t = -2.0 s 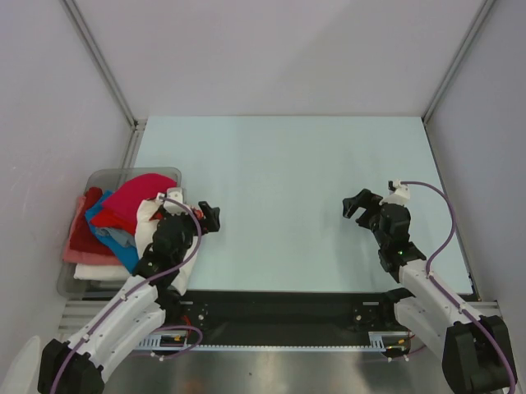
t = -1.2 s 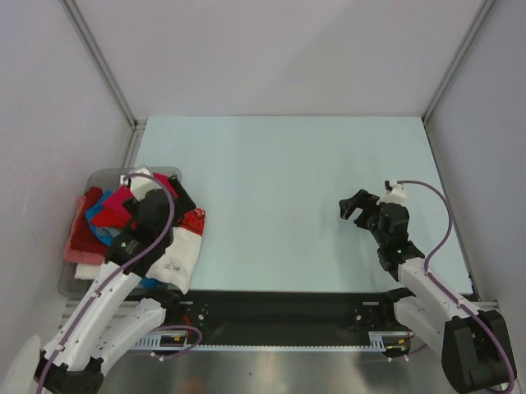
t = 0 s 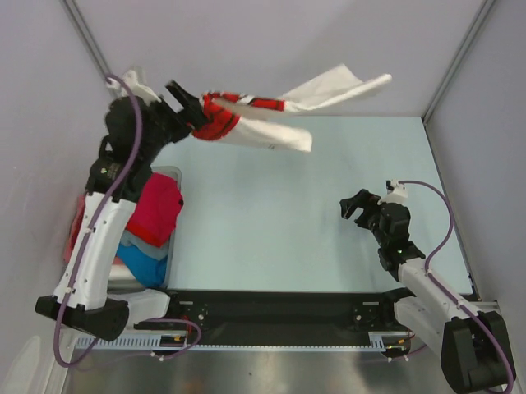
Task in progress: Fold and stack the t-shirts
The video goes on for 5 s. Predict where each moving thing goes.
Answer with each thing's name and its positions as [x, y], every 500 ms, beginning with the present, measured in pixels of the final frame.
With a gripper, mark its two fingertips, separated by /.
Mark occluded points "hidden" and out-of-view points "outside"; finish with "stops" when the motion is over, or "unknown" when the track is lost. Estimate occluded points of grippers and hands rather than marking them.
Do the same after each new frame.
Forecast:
white t-shirt with red Coca-Cola print: [284, 112] [273, 210] [275, 210] [275, 210] [275, 210] [276, 210] [279, 206] [290, 188] [277, 212] [303, 218] [304, 218]
robot's left gripper: [188, 119]/[212, 105] [200, 188]/[226, 179] [219, 208]/[244, 207] [257, 233]/[284, 245] [293, 232]/[316, 245] [291, 233]/[306, 242] [291, 234]/[291, 234] [230, 163]/[230, 163] [196, 158]/[196, 158] [215, 177]/[215, 177] [199, 174]/[227, 169]
robot's right gripper: [342, 200]/[365, 208] [338, 203]/[357, 208] [328, 207]/[345, 210] [338, 200]/[350, 205] [342, 195]/[345, 196] [345, 198]/[345, 198] [354, 192]/[354, 192] [395, 142]/[395, 142] [425, 144]/[425, 144] [407, 163]/[407, 163] [404, 156]/[404, 156]

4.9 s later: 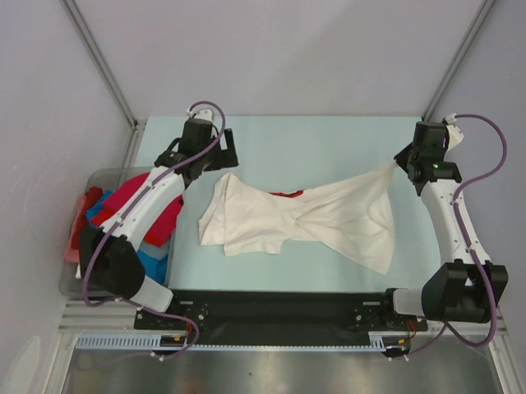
white t-shirt with red Coca-Cola print: [304, 218] [304, 218] [304, 219] [304, 219] [304, 218] [302, 217] [298, 215] [296, 213] [296, 213] [295, 211] [288, 192]
robot's left gripper: [208, 162]/[235, 158] [203, 204]/[223, 198] [212, 249]/[228, 243] [223, 252]/[234, 249] [225, 230]/[225, 230] [197, 193]/[197, 193] [194, 150]/[194, 150] [193, 150]/[193, 150] [193, 151]/[193, 151] [193, 149]/[193, 149] [169, 108]/[169, 108]
robot's right gripper: [404, 158]/[404, 158] [402, 160]/[402, 160] [397, 171]/[397, 171] [396, 176]/[396, 176] [388, 174]/[398, 189] [384, 196]/[395, 209] [377, 215]/[384, 223] [366, 223]/[374, 230] [363, 227]/[369, 232] [373, 203]/[373, 203] [407, 131]/[407, 131]

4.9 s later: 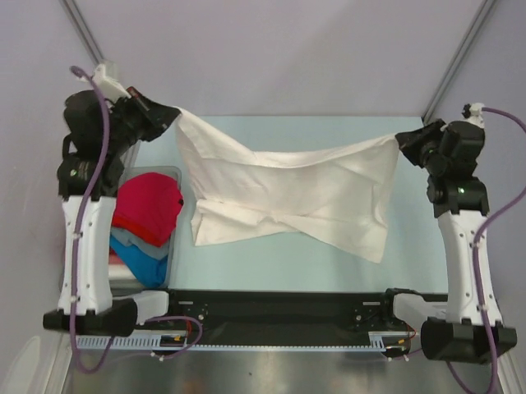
white t-shirt with red Coca-Cola print: [288, 192] [292, 190] [294, 228] [295, 151] [297, 152] [296, 164] [296, 180] [297, 184] [297, 180] [298, 174] [299, 171]
robot's left gripper: [177, 109]/[177, 109] [84, 124]/[84, 124] [168, 87]/[168, 87] outside [221, 84]/[221, 84] [207, 194]/[207, 194] [203, 228]/[203, 228] [212, 233]/[212, 233] [215, 194]/[215, 194] [220, 169]/[220, 169] [225, 158]/[225, 158]
robot's right gripper: [400, 135]/[400, 135] [517, 145]/[517, 145] [433, 124]/[433, 124] [457, 51]/[457, 51] [403, 122]/[403, 122] [392, 196]/[392, 196] [401, 226]/[401, 226] [399, 234]/[399, 234] [400, 211]/[400, 211] [399, 200]/[399, 200] [397, 194]/[397, 194]

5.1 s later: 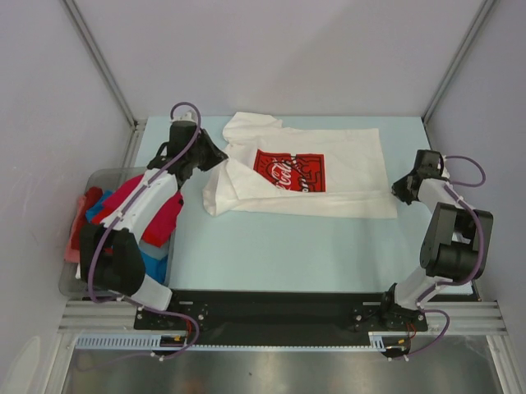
robot's left gripper: [226, 156]/[226, 156] [222, 139]/[237, 130] [214, 181]/[229, 174] [213, 194]/[225, 190] [217, 203]/[222, 202] [215, 198]/[215, 198] [214, 177]/[214, 177] [200, 186]/[215, 183] [210, 202]/[219, 199] [216, 216]/[225, 211] [216, 208]/[222, 202]
robot's right gripper: [395, 192]/[396, 193] [389, 191]/[398, 205] [388, 212]/[395, 224] [392, 215]/[392, 215] [392, 215]/[392, 215] [392, 217]/[392, 217] stops

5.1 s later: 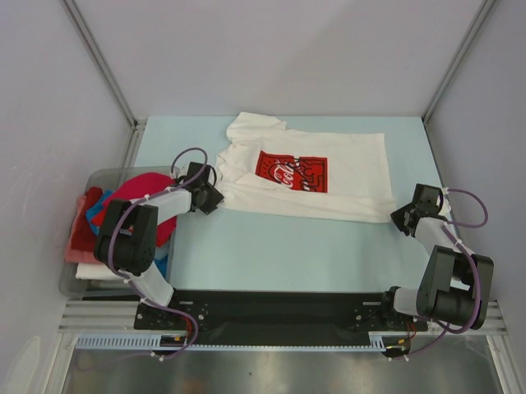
white t-shirt with red Coca-Cola print: [302, 173] [302, 173] [300, 168] [299, 163] [301, 168] [307, 107] [297, 111] [285, 179] [288, 198] [289, 204] [289, 209]
robot's left gripper: [216, 207]/[221, 201] [217, 203]/[217, 203] [207, 150]/[207, 150] [186, 137]/[186, 137] [175, 119]/[175, 119] [188, 60]/[188, 60] [203, 75]/[203, 75] [199, 199]/[199, 199] [188, 229]/[194, 223] [175, 210]/[199, 196] [197, 161]/[221, 149]
robot's right gripper: [395, 219]/[395, 219] [395, 219]/[395, 219] [411, 165]/[411, 165] [429, 147]/[429, 147] [444, 134]/[444, 134] [448, 82]/[448, 82] [418, 116]/[418, 116] [399, 196]/[399, 196] [408, 221]/[412, 232] [396, 199]/[405, 210] [386, 157]/[394, 164]

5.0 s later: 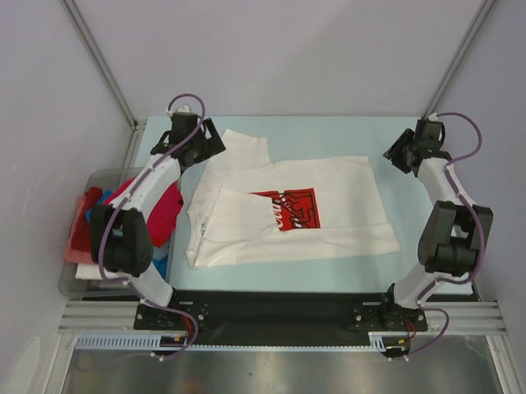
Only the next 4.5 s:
robot's left gripper: [199, 157]/[222, 146] [211, 138]/[231, 129] [214, 145]/[231, 138] [216, 149]/[230, 143] [213, 147]/[224, 142] [220, 146]/[220, 146] [218, 142]/[218, 142] [215, 140]/[215, 140] [219, 150]/[219, 150] [204, 166]/[204, 166]
robot's right gripper: [385, 155]/[393, 162] [366, 153]/[374, 159] [365, 155]/[367, 156] [367, 155]/[367, 155] [367, 155]/[367, 155] [367, 154]/[367, 154] [367, 150]/[367, 150] [368, 149]/[368, 149] [375, 161]/[375, 161] [381, 170]/[381, 170]

